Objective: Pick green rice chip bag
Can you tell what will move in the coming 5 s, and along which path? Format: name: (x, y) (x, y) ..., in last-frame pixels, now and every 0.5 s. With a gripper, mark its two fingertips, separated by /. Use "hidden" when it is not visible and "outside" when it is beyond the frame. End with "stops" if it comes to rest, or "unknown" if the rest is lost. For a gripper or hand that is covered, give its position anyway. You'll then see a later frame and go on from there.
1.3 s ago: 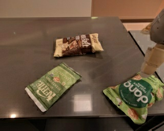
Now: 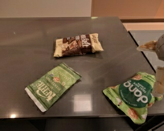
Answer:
green Dang rice chip bag: (136, 96) (136, 96) (136, 96) (136, 96) (136, 96) (133, 87) (130, 79) (119, 70) (109, 67) (102, 65) (99, 65)
robot gripper: (137, 49)/(156, 96) (134, 57)/(157, 103) (130, 65)/(158, 110) (128, 73)/(155, 113) (128, 80)/(147, 106) (127, 75)/(141, 96) (125, 69)/(135, 86) (115, 61)/(122, 78) (106, 57)/(111, 75) (99, 56)/(103, 74) (97, 55)/(101, 73)

